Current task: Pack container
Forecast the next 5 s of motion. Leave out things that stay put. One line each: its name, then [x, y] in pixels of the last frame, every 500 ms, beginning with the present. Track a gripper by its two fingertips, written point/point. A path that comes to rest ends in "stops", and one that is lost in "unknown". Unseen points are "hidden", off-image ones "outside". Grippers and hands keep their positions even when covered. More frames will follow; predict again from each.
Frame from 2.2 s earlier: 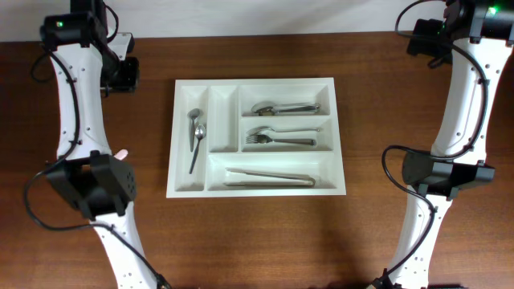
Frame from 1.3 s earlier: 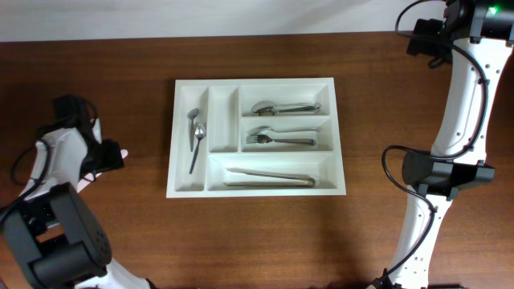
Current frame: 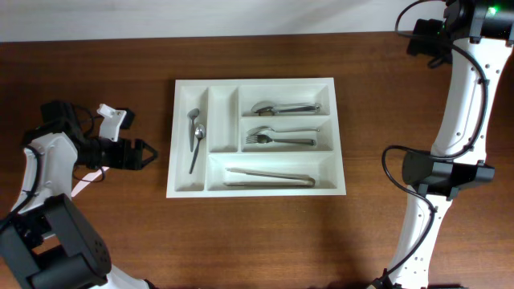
pale pink plastic knife: [99, 173] [99, 173] [99, 173] [99, 173] [99, 173] [99, 173] [100, 174] [104, 179] [108, 186] [110, 193] [110, 193]
robot's left gripper: [133, 152]/[158, 155] [96, 186]/[121, 157] [93, 187]/[97, 156] [96, 193]/[86, 163] [105, 192]/[95, 165] [108, 188]/[98, 165] [114, 189]/[104, 168] [120, 193]/[111, 173] [123, 206]/[114, 183] [109, 206]/[105, 195] [105, 206]/[102, 197]

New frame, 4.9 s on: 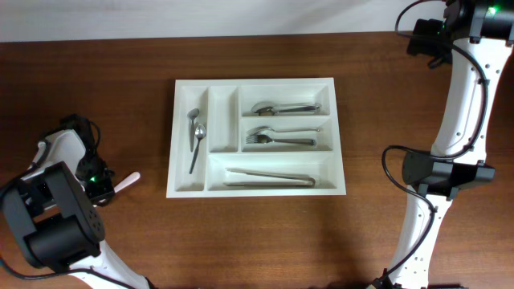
pale pink plastic knife: [110, 193] [110, 193] [110, 193] [111, 193] [111, 193] [110, 191] [109, 188] [108, 185] [108, 183] [108, 182] [108, 178]
robot's left gripper: [106, 207]/[102, 196] [106, 218]/[95, 189] [100, 207]/[94, 176] [108, 202]/[102, 170] [115, 199]/[110, 170] [116, 200]/[114, 180] [115, 195]/[113, 179] [117, 192]/[115, 180] [119, 188]/[119, 184] stops

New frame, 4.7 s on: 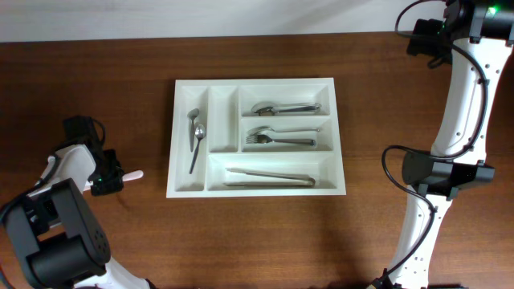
pale pink plastic knife: [108, 182] [108, 175] [107, 161] [105, 149] [102, 138] stops
robot's left gripper: [120, 187]/[119, 184] [119, 181]/[119, 178] [116, 166]/[117, 163] [112, 155]/[113, 153] [103, 139]/[103, 139] [102, 137]/[102, 137] [94, 143]/[111, 131] [93, 147]/[113, 130] [103, 161]/[118, 139] [112, 173]/[126, 151] [112, 173]/[127, 151]

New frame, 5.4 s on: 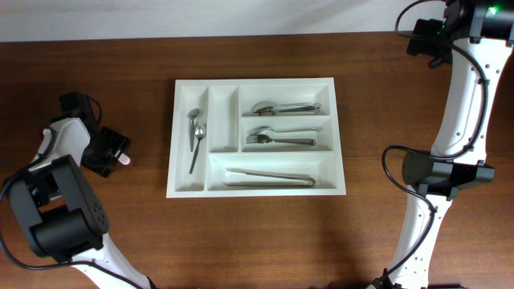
pale pink plastic knife: [102, 138] [102, 139] [102, 140] [103, 140] [101, 135] [97, 127] hidden hidden hidden [218, 101] [220, 108]
robot's left gripper: [113, 171]/[126, 152] [118, 166]/[125, 156] [122, 161]/[124, 158] [122, 162]/[124, 158] [121, 161]/[124, 157] [111, 142]/[114, 137] [128, 112]/[133, 108] [179, 108]/[185, 106] [218, 115]/[224, 114] [216, 122]/[221, 122] [214, 132]/[220, 132]

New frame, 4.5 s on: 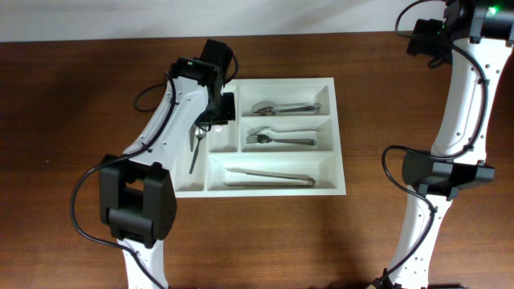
pale pink plastic knife: [218, 101] [220, 108] [221, 115] [225, 119] [226, 122] stops
robot's left gripper: [216, 122]/[221, 122] [214, 132]/[220, 132] [216, 139]/[222, 139] [223, 138]/[229, 138] [223, 143]/[229, 143] [217, 143]/[236, 142] [217, 141]/[236, 141] [221, 123]/[231, 123] [161, 84]/[171, 81] [94, 91]/[109, 83] [66, 102]/[103, 79]

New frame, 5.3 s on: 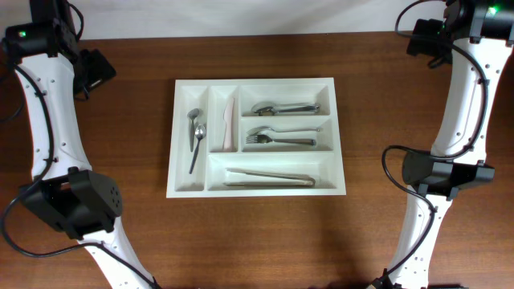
robot's right gripper: [420, 47]/[465, 58] [423, 44]/[468, 55] outside/[512, 24] [463, 34]/[504, 69] [431, 138]/[467, 166] [373, 170]/[413, 179] [364, 185]/[403, 191] [364, 187]/[405, 190] [356, 210]/[395, 210] [357, 210]/[397, 210] [358, 206]/[398, 206]

